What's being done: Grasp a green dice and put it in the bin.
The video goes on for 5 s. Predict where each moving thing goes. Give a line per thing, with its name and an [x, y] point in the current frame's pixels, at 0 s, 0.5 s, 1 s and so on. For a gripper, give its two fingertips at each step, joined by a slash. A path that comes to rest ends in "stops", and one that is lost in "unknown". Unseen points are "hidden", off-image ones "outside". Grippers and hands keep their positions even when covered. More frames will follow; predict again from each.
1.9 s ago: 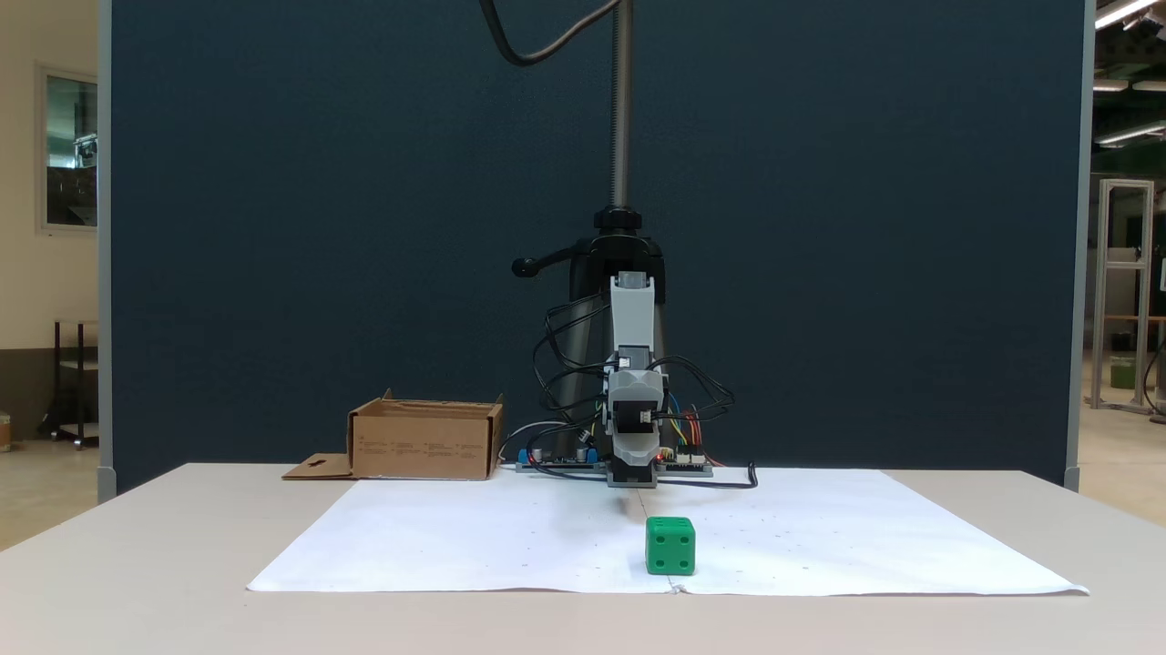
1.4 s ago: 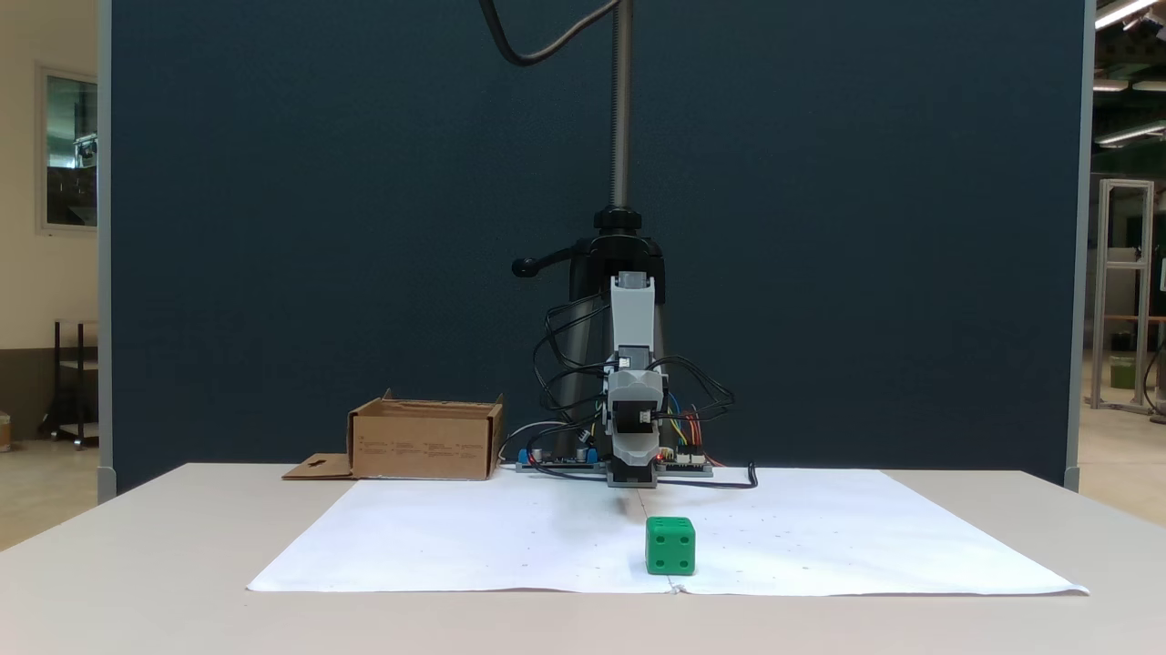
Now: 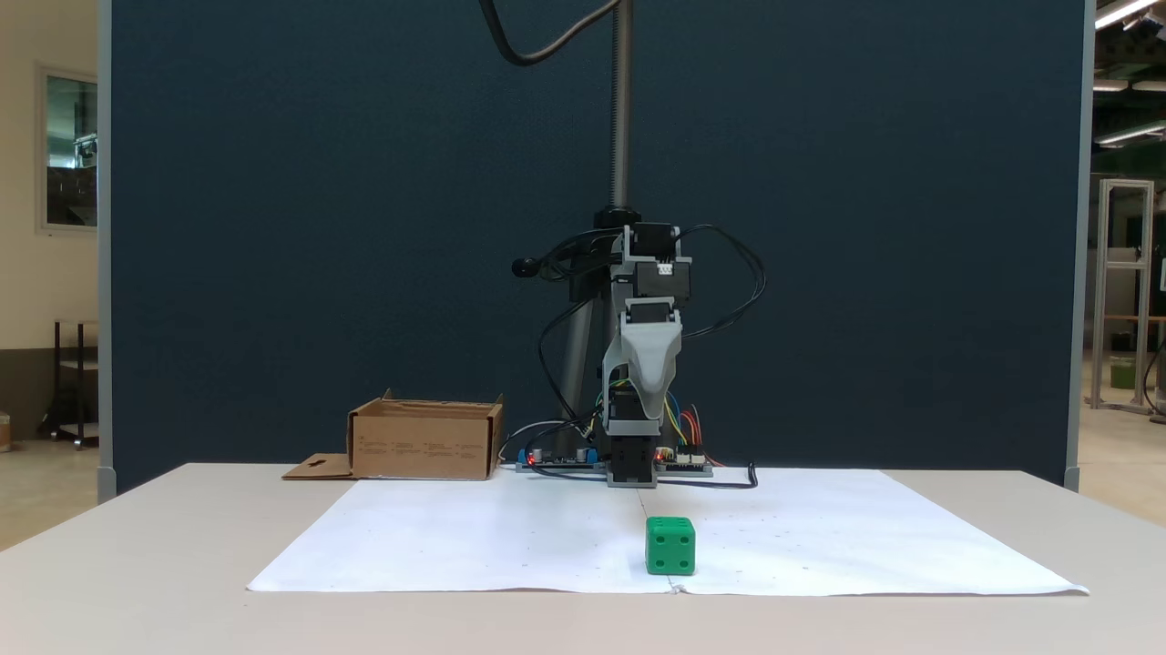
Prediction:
green dice: [670, 546] [670, 546] [670, 546] [670, 546] [670, 546] [670, 546] [670, 546] [669, 546] [668, 546] [667, 546] [555, 446]
gripper: [680, 336]/[667, 381] [709, 401]/[685, 433] [719, 477]/[691, 497] [721, 520]/[691, 533] [719, 532]/[690, 545] [710, 561]/[690, 568] [703, 561]/[685, 573] [694, 566]/[677, 577] [687, 574]/[676, 582] [678, 575]/[670, 581] [462, 319]/[473, 343]

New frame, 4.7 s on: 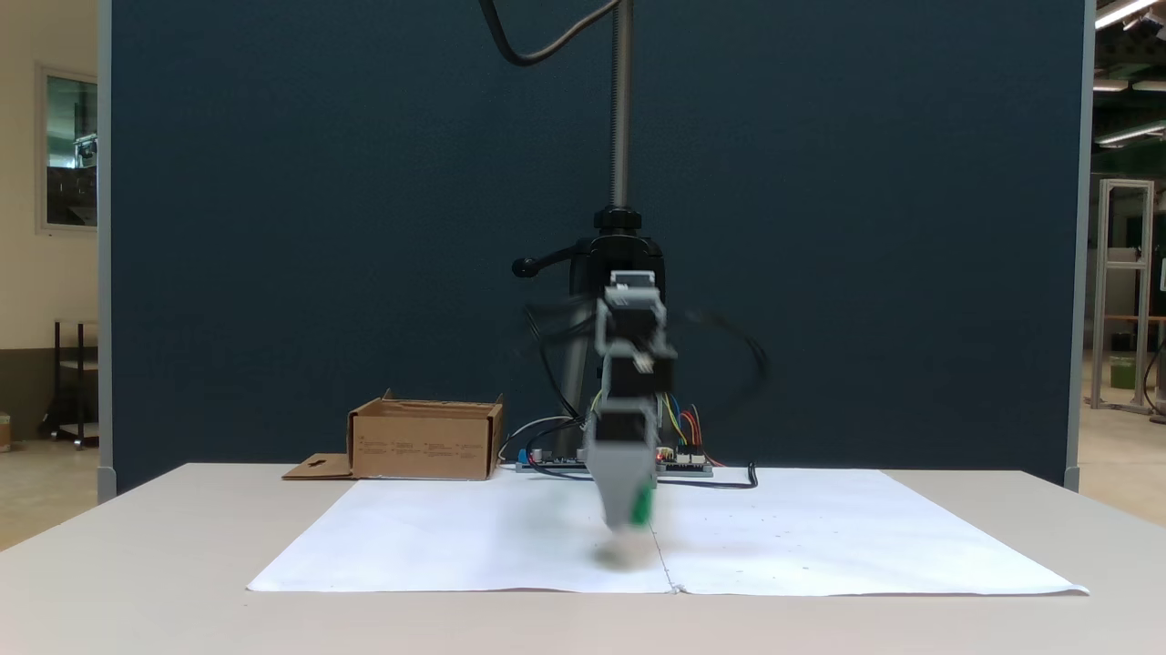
green dice: [630, 502] [517, 418] [420, 350] [428, 379] hidden hidden hidden hidden hidden hidden hidden
gripper: [627, 522]/[625, 532] [399, 309]/[416, 333] [333, 306]/[353, 325] [369, 351]/[381, 365] [368, 378]/[386, 396] [347, 300]/[369, 331] [399, 210]/[413, 260] [576, 307]/[569, 360] [655, 369]/[645, 421] [644, 391]/[643, 445] [643, 337]/[644, 394]

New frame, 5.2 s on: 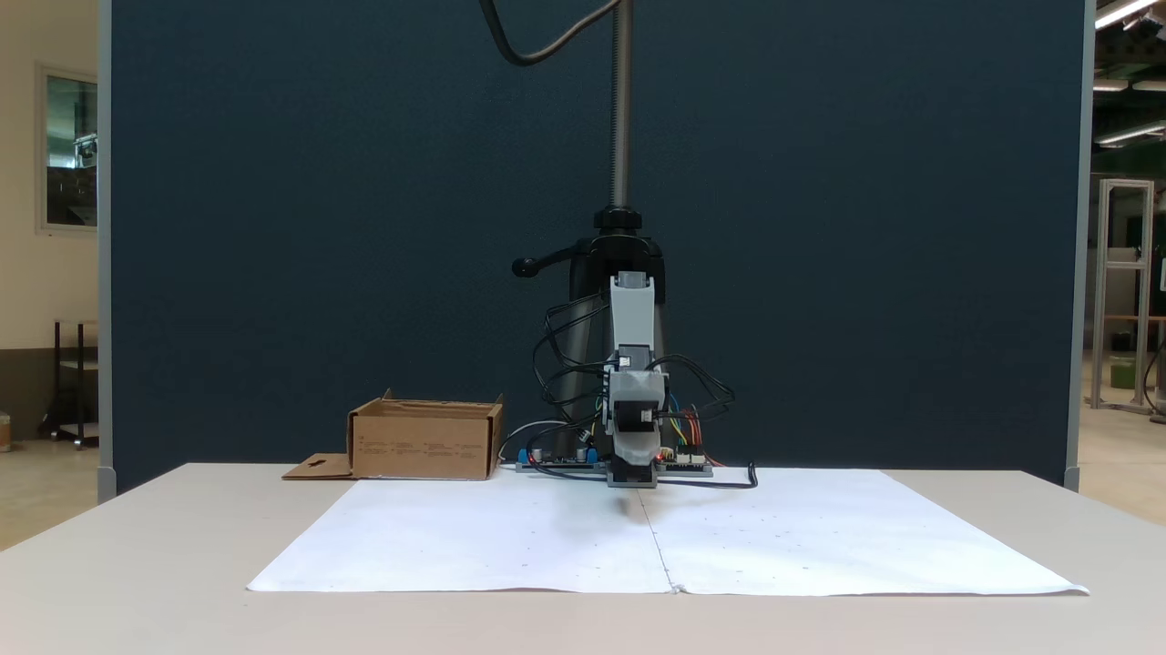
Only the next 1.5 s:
gripper: [643, 317]/[644, 373] [642, 275]/[643, 325] [638, 268]/[638, 316] [642, 268]/[643, 316]

